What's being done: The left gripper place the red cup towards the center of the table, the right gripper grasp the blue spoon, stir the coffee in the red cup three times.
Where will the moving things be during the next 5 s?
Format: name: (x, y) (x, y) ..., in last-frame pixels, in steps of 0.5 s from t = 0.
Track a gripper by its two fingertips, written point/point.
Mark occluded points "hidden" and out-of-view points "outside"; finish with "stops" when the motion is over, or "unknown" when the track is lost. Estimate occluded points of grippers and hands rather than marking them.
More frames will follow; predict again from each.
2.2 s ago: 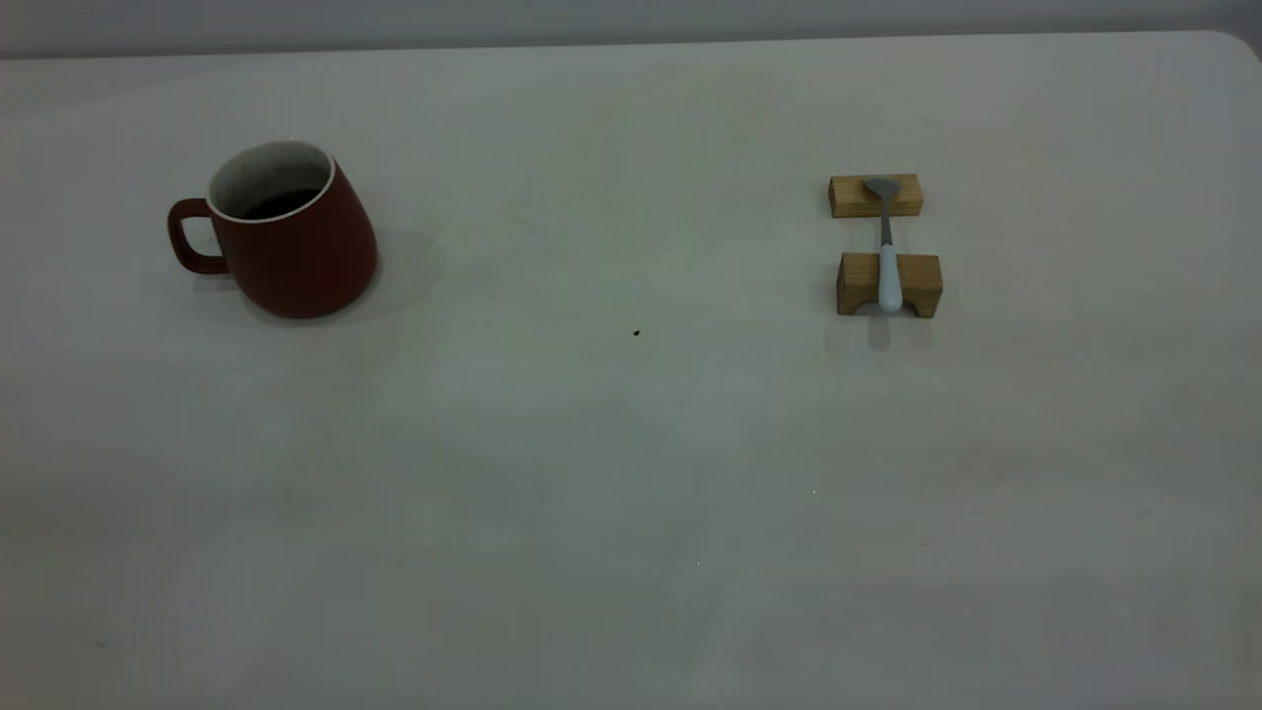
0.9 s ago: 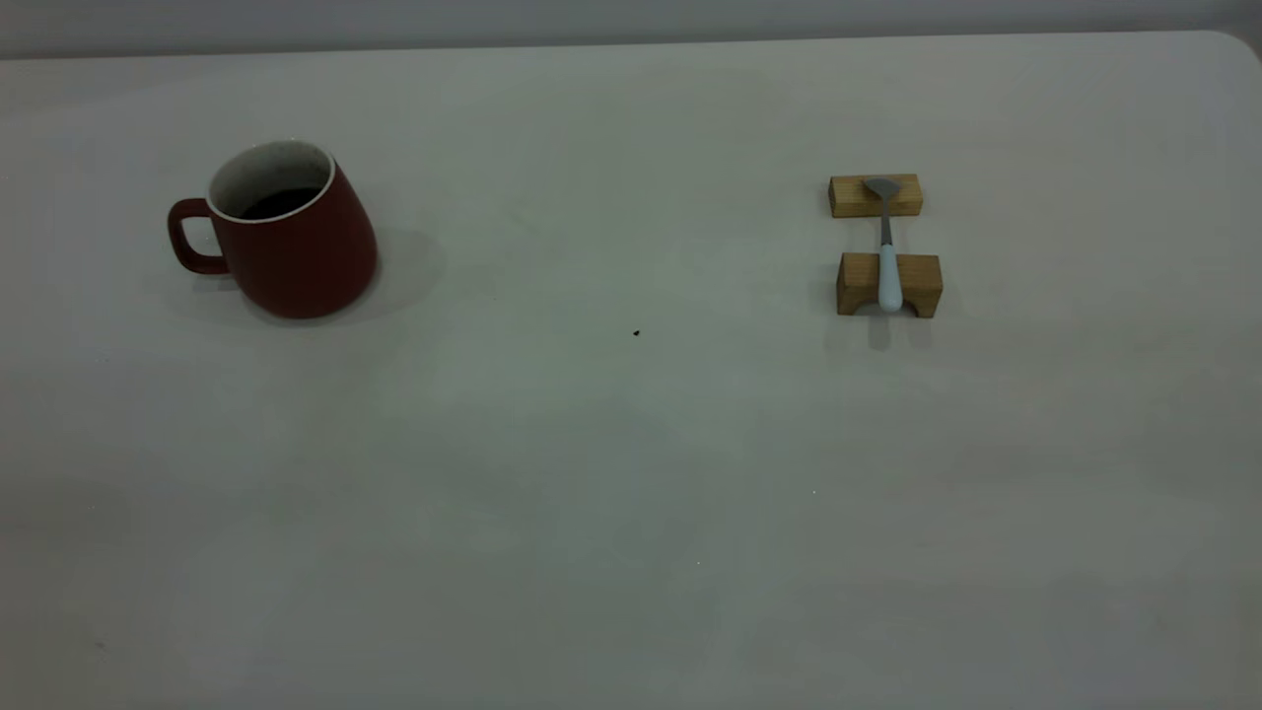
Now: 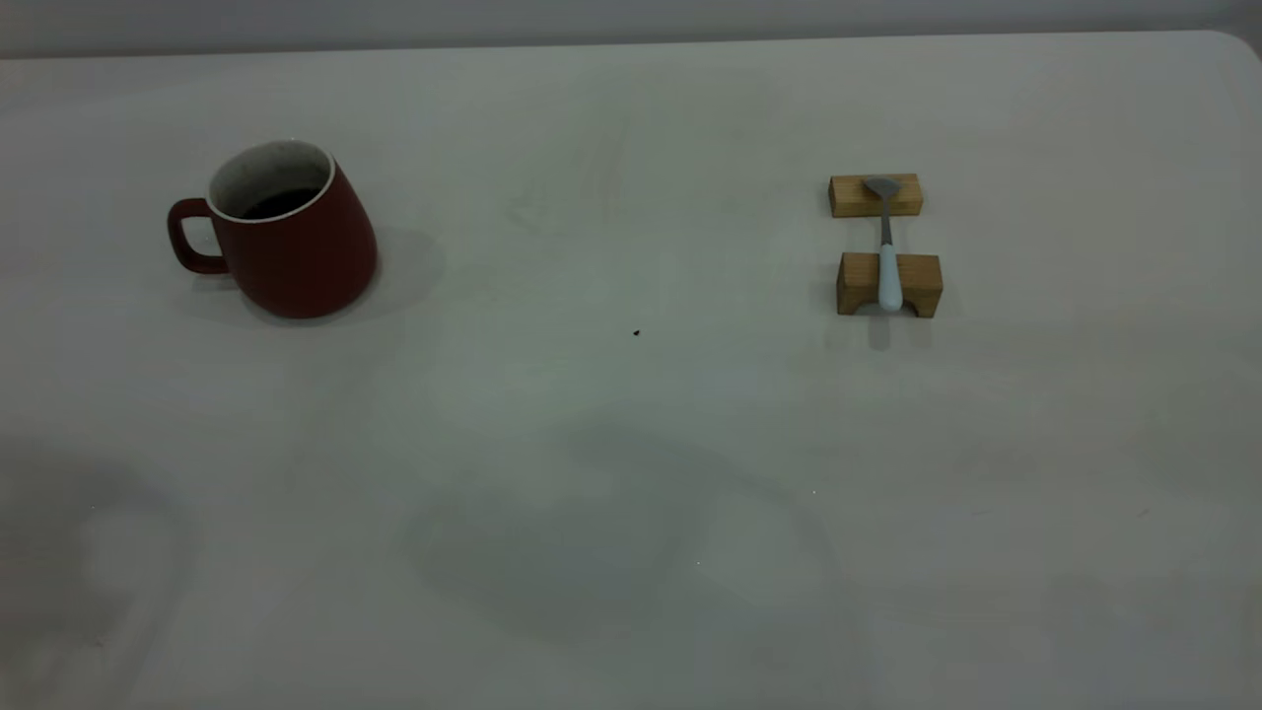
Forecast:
red cup: (284, 231) (284, 231) (284, 230) (284, 229) (284, 229) (359, 240) (470, 261) (522, 268) (536, 270) stops
robot's left gripper: outside outside/(26, 55) (113, 119)/(105, 181) (176, 171)/(160, 230) (199, 214)/(187, 252) (261, 225)/(254, 246) (387, 243)/(382, 265) (452, 250)/(448, 273) (454, 218)/(442, 287) outside outside

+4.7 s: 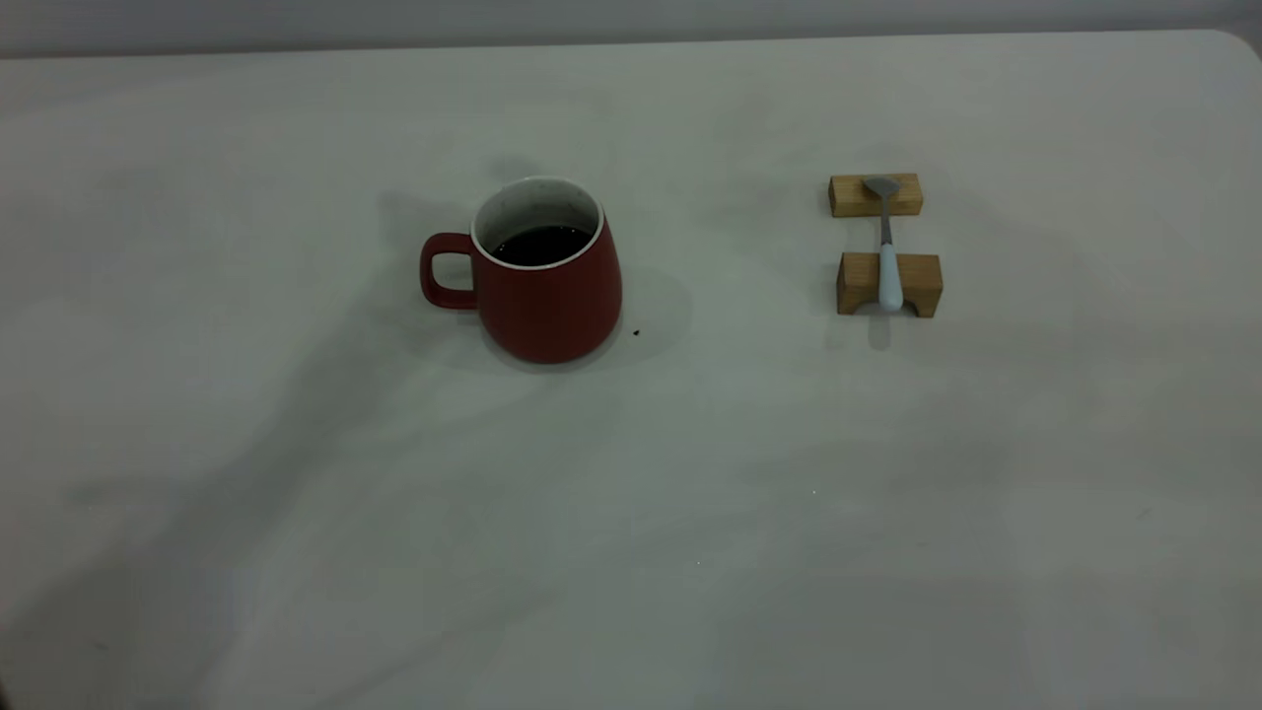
robot's right gripper: outside outside outside outside outside outside outside outside outside (1008, 207)/(1110, 199) (873, 273)/(956, 260)

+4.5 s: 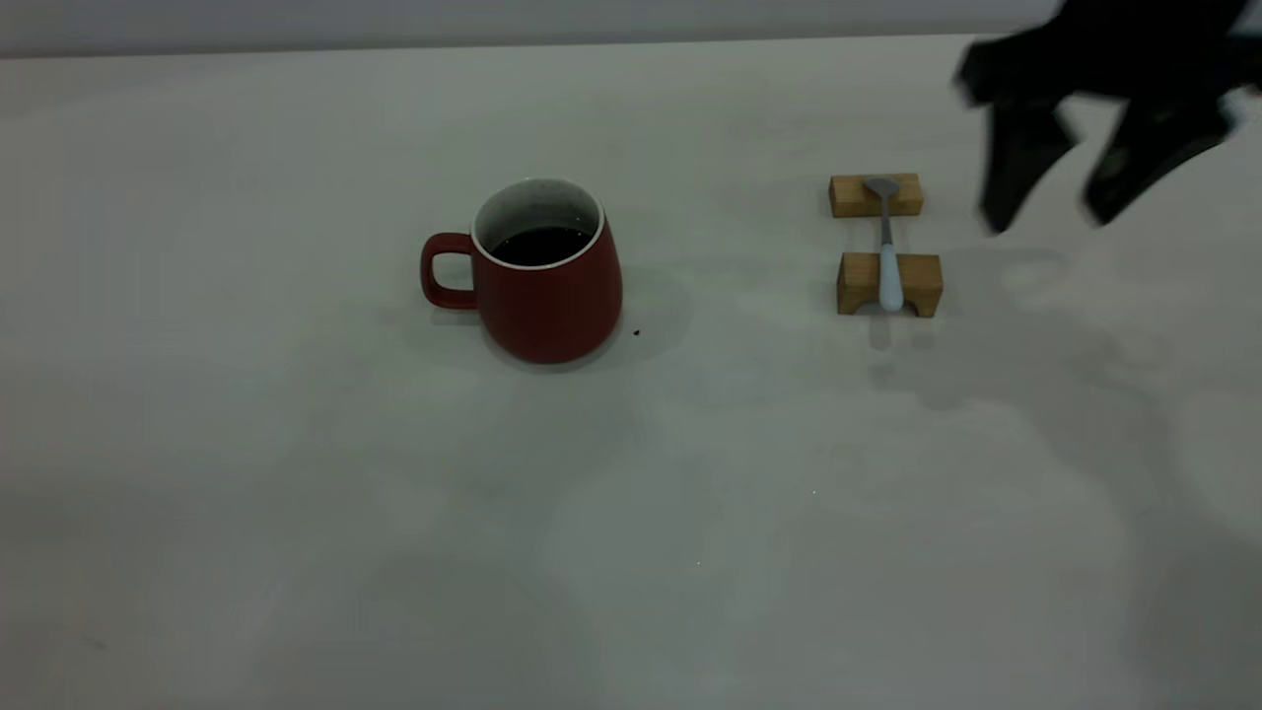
blue-handled spoon: (887, 247) (888, 248) (889, 250) (896, 249) (898, 207) (827, 62) (566, 9) (465, 71) (515, 151) (557, 169) (549, 183)
flat wooden block: (875, 195) (877, 195) (879, 195) (887, 195) hidden (931, 191) stops
robot's right gripper: (997, 214)/(1097, 205) (871, 274)/(954, 261) (863, 298)/(943, 286) (897, 298)/(939, 291) (920, 273)/(936, 269) (852, 95)/(871, 98) outside outside (461, 61)/(458, 74) (521, 89)/(517, 101) (482, 95)/(480, 108)

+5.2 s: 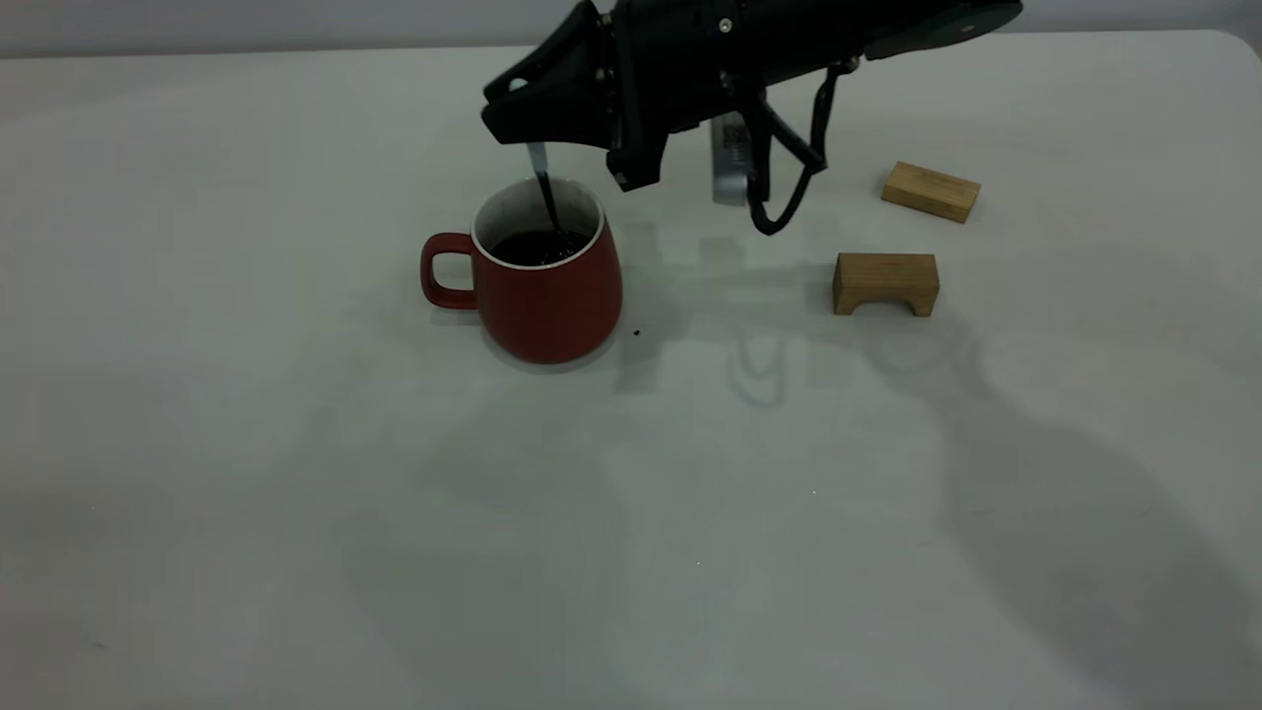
blue-handled spoon: (546, 189) (551, 192) (546, 198) (551, 205) (564, 208) (551, 226) (560, 231) (571, 223) (583, 216) stops
robot's right gripper: (500, 107)/(498, 121) (473, 109)/(470, 121) (523, 135)/(521, 147) (490, 101)/(489, 114) (530, 128)/(526, 137) (515, 151)/(511, 160) (509, 138)/(501, 193) outside outside outside outside

